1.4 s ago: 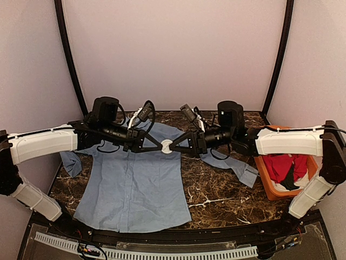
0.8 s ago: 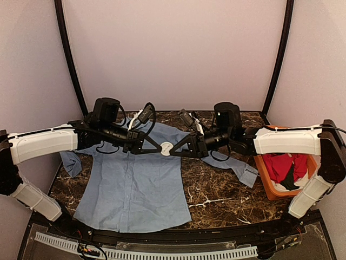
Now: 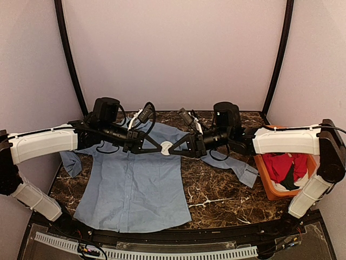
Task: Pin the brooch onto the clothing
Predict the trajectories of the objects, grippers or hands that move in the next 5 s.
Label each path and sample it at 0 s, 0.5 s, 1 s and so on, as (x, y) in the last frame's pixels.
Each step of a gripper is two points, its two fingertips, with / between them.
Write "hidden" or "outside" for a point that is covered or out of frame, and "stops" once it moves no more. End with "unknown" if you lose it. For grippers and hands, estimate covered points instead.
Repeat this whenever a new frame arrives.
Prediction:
robot's left gripper: (161, 149)/(161, 149) (161, 149)/(161, 149) (161, 149)/(161, 149) (165, 152)/(165, 152) (167, 149)/(167, 149) (169, 148)/(169, 148) (170, 148)/(170, 148) (166, 151)/(170, 152) (167, 149)/(168, 149) stops

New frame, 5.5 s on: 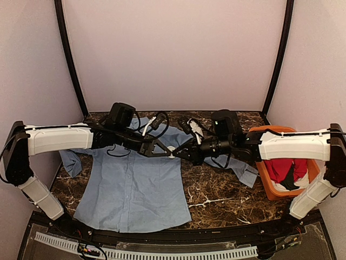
round white brooch: (171, 152) (170, 151) (171, 145) (174, 146) (184, 145) (195, 138) (195, 138) (192, 137) stops
robot's left gripper: (168, 153)/(170, 153) (166, 151)/(169, 151) (155, 139)/(159, 138) (139, 133)/(154, 139) (137, 133)/(151, 140) (151, 136)/(159, 143) (151, 143)/(156, 147) (152, 146)/(155, 148) (153, 148)/(155, 149) (154, 149)/(156, 150) (156, 150)/(156, 150)
robot's right gripper: (173, 153)/(173, 153) (172, 152)/(172, 152) (172, 148)/(172, 148) (176, 147)/(176, 147) (187, 144)/(188, 144) (197, 139)/(197, 139) (196, 141)/(196, 141) (193, 138)/(193, 138) stops

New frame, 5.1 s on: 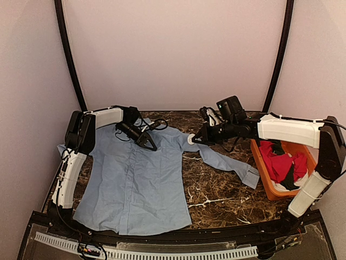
round white brooch: (191, 139) (190, 139) (188, 141) (178, 142) (170, 145) (169, 145) (173, 136) (171, 143) (171, 146) (171, 148) (171, 150)
blue button-up shirt: (140, 176) (140, 176) (141, 178) (145, 184) (146, 186) stops
robot's right gripper: (193, 140)/(193, 140) (191, 141)/(191, 141) (189, 142)/(189, 142) (179, 143)/(180, 143) (172, 148)/(172, 148) (170, 148)/(170, 148) (175, 137)/(175, 136) (173, 144)/(173, 143) (172, 147)/(173, 147) (173, 154)/(173, 154) (172, 151)/(172, 151)

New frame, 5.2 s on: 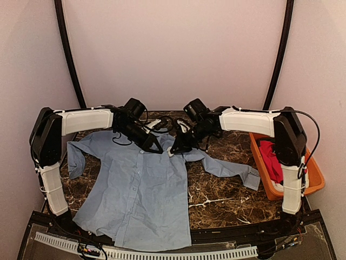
round white brooch: (171, 152) (169, 150) (172, 153) (176, 152) (174, 152) (172, 151) (171, 151) (172, 154) (171, 157) (170, 158) (170, 159)
robot's right gripper: (172, 152)/(172, 152) (170, 151)/(170, 151) (174, 153)/(174, 153) (177, 152)/(178, 152) (176, 149)/(176, 149) (173, 151)/(174, 151) (173, 152)/(173, 152) (173, 156)/(173, 156) (171, 157)/(171, 157) (170, 159)/(170, 159) (169, 161)/(169, 161)

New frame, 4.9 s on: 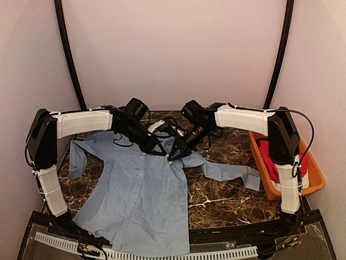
round white brooch: (170, 159) (169, 160) (168, 161) (166, 162) (165, 164) (164, 166) (165, 164) (165, 160) (165, 157) (165, 157) (163, 161)
robot's left gripper: (165, 154)/(165, 154) (165, 153)/(165, 153) (165, 149)/(165, 150) (162, 142)/(165, 144) (148, 136)/(153, 139) (142, 162)/(148, 167) (149, 162)/(156, 169) (152, 164)/(163, 174) (156, 161)/(165, 167) (155, 164)/(156, 164) (153, 165)/(154, 165)
robot's right gripper: (169, 160)/(169, 160) (168, 162)/(168, 162) (167, 160)/(168, 160) (165, 164)/(165, 164) (164, 166)/(164, 166) (163, 165)/(163, 165) (164, 162)/(164, 162) (163, 157)/(164, 157) (164, 158)/(164, 158) (164, 156)/(164, 156) (164, 159)/(164, 160)

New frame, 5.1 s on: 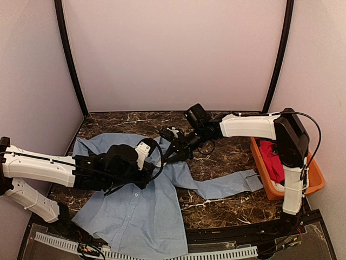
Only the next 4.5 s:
round white brooch: (162, 163) (160, 165) (159, 169) (159, 169) (158, 170) (158, 169) (158, 169) (158, 168) (158, 170) (158, 171)
robot's left gripper: (153, 165)/(153, 166) (153, 166)/(154, 167) (154, 169)/(155, 170) (150, 170)/(155, 175) (139, 159)/(146, 165) (148, 162)/(154, 170) (149, 165)/(153, 172) (148, 165)/(150, 168) (149, 167)/(150, 168) (150, 169)/(150, 170)
robot's right gripper: (163, 162)/(163, 162) (162, 164)/(162, 164) (161, 168)/(161, 168) (159, 170)/(159, 170) (160, 167)/(160, 168) (160, 167)/(160, 168) (160, 167)/(160, 167) (160, 166)/(160, 167) (160, 167)/(160, 167) (160, 170)/(161, 170)

